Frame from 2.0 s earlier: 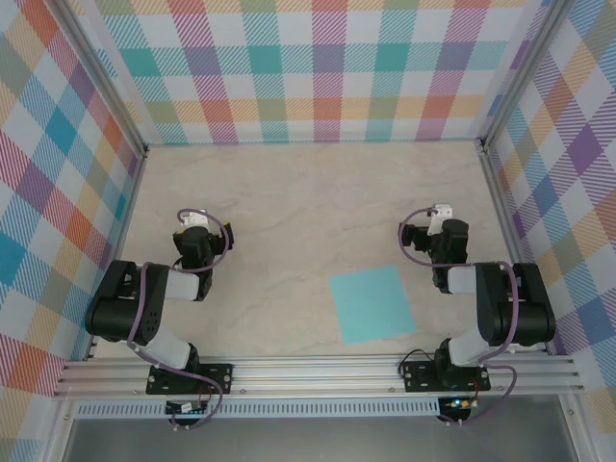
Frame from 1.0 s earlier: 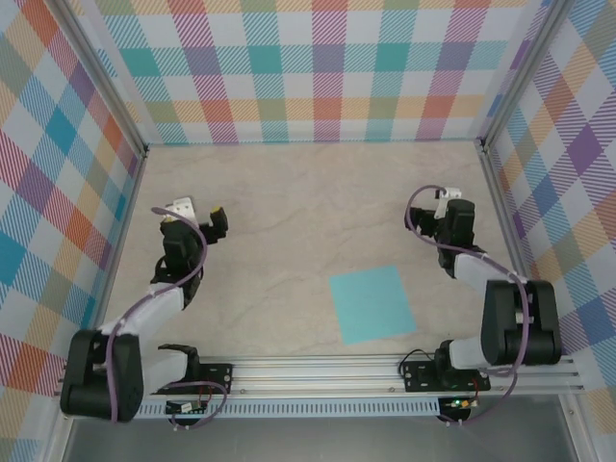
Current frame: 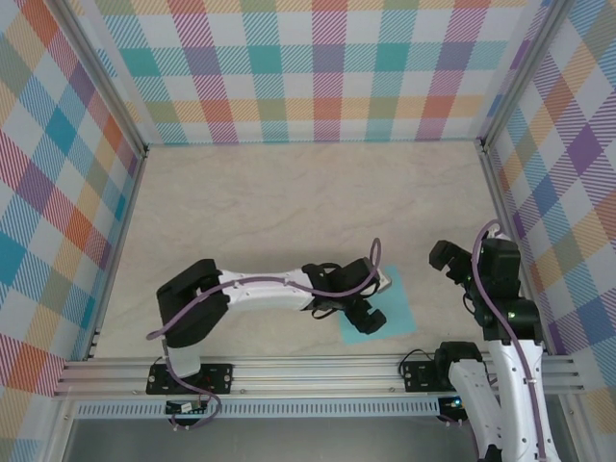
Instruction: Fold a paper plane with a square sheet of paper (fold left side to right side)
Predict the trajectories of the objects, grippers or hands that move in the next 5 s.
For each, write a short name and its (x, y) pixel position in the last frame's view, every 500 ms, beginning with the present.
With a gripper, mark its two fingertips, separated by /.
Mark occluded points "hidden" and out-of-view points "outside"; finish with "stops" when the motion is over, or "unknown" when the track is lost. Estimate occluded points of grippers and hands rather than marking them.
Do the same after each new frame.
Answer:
light blue paper sheet: (372, 304) (357, 288) (343, 272) (337, 266) (337, 266) (337, 266) (337, 266) (336, 266) (337, 261) (345, 243) (341, 220)
robot's left gripper: (355, 290)/(377, 318) (352, 292)/(369, 322) (332, 269)/(348, 297) (316, 255)/(330, 282) (303, 244)/(329, 260) (306, 278)/(331, 277) (308, 284)/(333, 282) (307, 283)/(334, 282) (303, 279)/(331, 278) (273, 253)/(294, 243) (292, 219)/(303, 214)
robot's right gripper: (441, 248)/(475, 266) (444, 251)/(478, 270) (444, 251)/(478, 270) (435, 254)/(467, 272) (393, 254)/(424, 269) (351, 230)/(381, 237) (338, 238)/(368, 240) (330, 246)/(357, 247) (336, 258)/(346, 258) (346, 240)/(349, 241) (352, 208)/(353, 208)

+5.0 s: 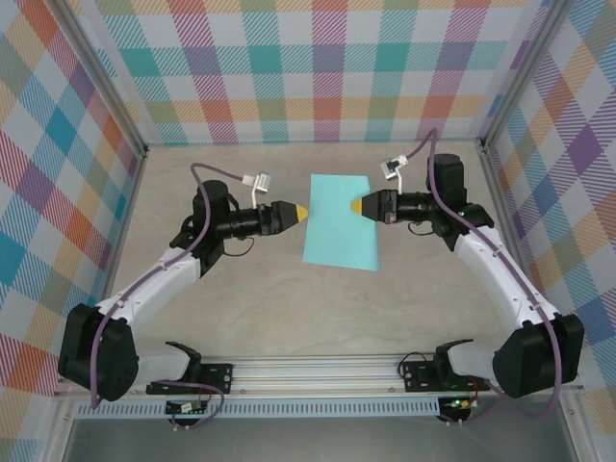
light blue paper sheet: (341, 220) (339, 220) (328, 234) (321, 244) (325, 244) stops
robot's left gripper: (298, 217)/(307, 214) (317, 224)/(318, 223) (307, 228)/(307, 228) (296, 238)/(296, 238) (294, 242)/(295, 242) (313, 236)/(324, 230) (322, 240)/(329, 236) stops
robot's right gripper: (352, 206)/(353, 206) (350, 207)/(352, 207) (357, 217)/(380, 221) (347, 234)/(353, 236) (343, 242)/(345, 244) (342, 243)/(345, 244) (338, 241)/(341, 243) (337, 221)/(343, 225) (331, 230)/(335, 234) (333, 231)/(341, 237) (330, 233)/(334, 236)

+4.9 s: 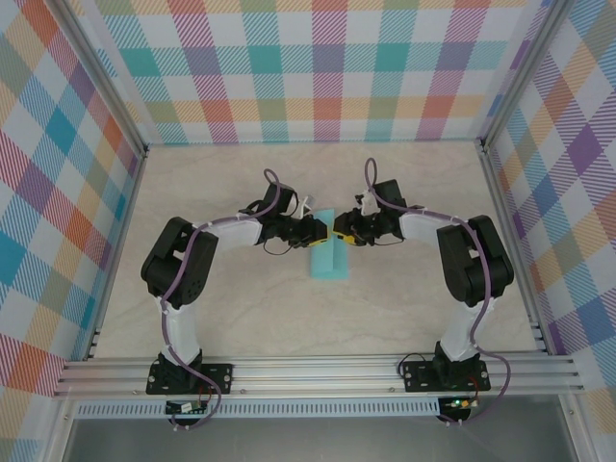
robot's left gripper: (326, 239)/(330, 237) (324, 240)/(330, 237) (307, 242)/(321, 238) (315, 251)/(328, 247) stops
robot's right gripper: (331, 231)/(338, 236) (334, 237)/(335, 238) (345, 238)/(345, 238) (347, 242)/(347, 242) (350, 238)/(360, 242) (366, 254)/(373, 256) (366, 254)/(373, 257) (366, 254)/(373, 257) (365, 255)/(373, 257) (357, 248)/(362, 250) (349, 241)/(350, 242)

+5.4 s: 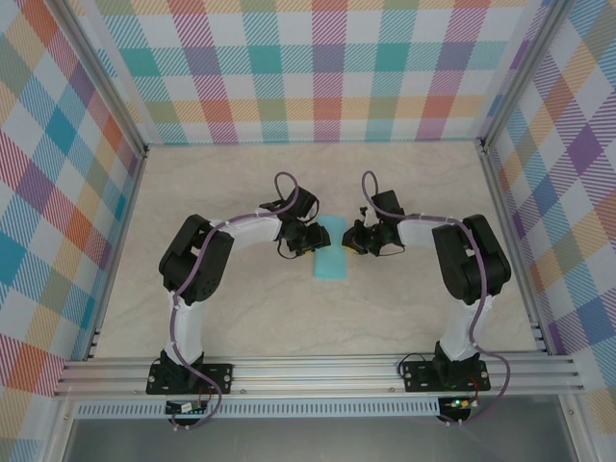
robot's left gripper: (315, 251)/(327, 246) (314, 251)/(327, 246) (315, 245)/(331, 240) (328, 240)/(337, 237) (325, 252)/(333, 249) (319, 256)/(327, 254) (305, 257)/(311, 254) (326, 243)/(331, 240) (322, 240)/(328, 237) (325, 230)/(331, 227) (322, 233)/(329, 229)

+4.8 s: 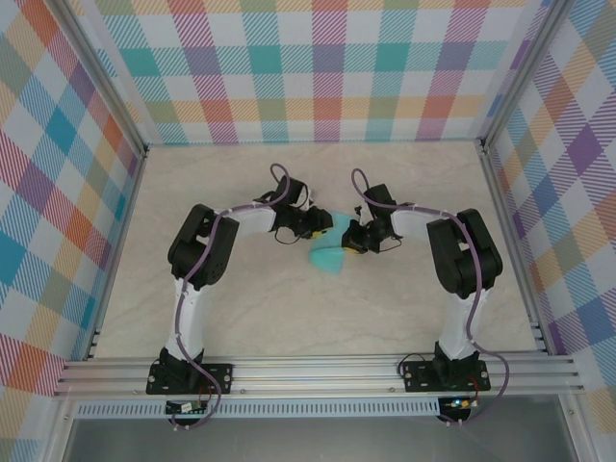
robot's left gripper: (325, 230)/(332, 226) (324, 231)/(330, 228) (323, 242)/(330, 239) (323, 243)/(329, 240) (323, 243)/(329, 240) (323, 243)/(329, 240) (326, 235)/(332, 232) (330, 234)/(333, 232) (321, 228)/(325, 226) (321, 221)/(325, 219) (321, 215)/(326, 213)

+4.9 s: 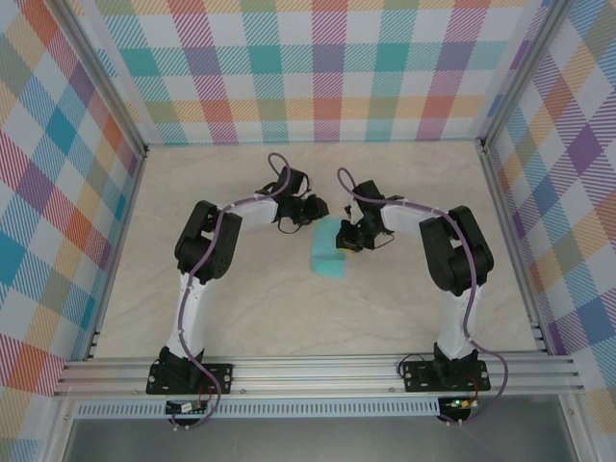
robot's left gripper: (321, 215)/(326, 213) (313, 208)/(319, 205) (326, 241)/(332, 239) (326, 244)/(332, 241) (327, 243)/(332, 241) (327, 245)/(333, 243) (323, 258)/(329, 258) (325, 269)/(331, 269) (322, 287)/(327, 288) (307, 248)/(314, 247) (318, 234)/(322, 232)
robot's right gripper: (339, 249)/(341, 249) (339, 249)/(340, 249) (338, 249)/(340, 249) (345, 239)/(345, 239) (334, 227)/(334, 227) (335, 228)/(335, 228) (335, 229)/(335, 229) (335, 229)/(335, 229) (335, 229)/(335, 229) (335, 222)/(347, 226) (352, 259)/(373, 265)

